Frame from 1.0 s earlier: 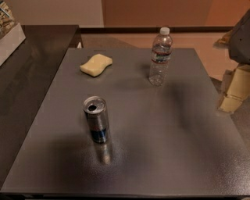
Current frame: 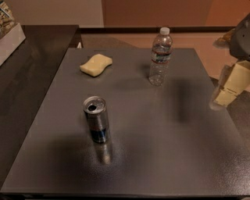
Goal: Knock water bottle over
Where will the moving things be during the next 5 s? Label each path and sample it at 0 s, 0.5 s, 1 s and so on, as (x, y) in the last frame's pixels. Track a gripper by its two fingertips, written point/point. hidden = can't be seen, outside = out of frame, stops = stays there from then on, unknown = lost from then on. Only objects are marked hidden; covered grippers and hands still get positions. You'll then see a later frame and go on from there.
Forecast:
clear plastic water bottle: (160, 58) (160, 58) (160, 58) (160, 58) (160, 58) (160, 58) (163, 55) (167, 54) (171, 59) (170, 69) (166, 76)
robot gripper: (215, 106)/(216, 44) (198, 91)/(209, 37) (182, 76)/(200, 29) (169, 69)/(189, 30) (159, 64)/(176, 32) (153, 58)/(162, 40) (154, 53)/(160, 42) (158, 53)/(162, 42) (161, 62)/(163, 50) (159, 74)/(160, 61) (155, 84)/(156, 70)

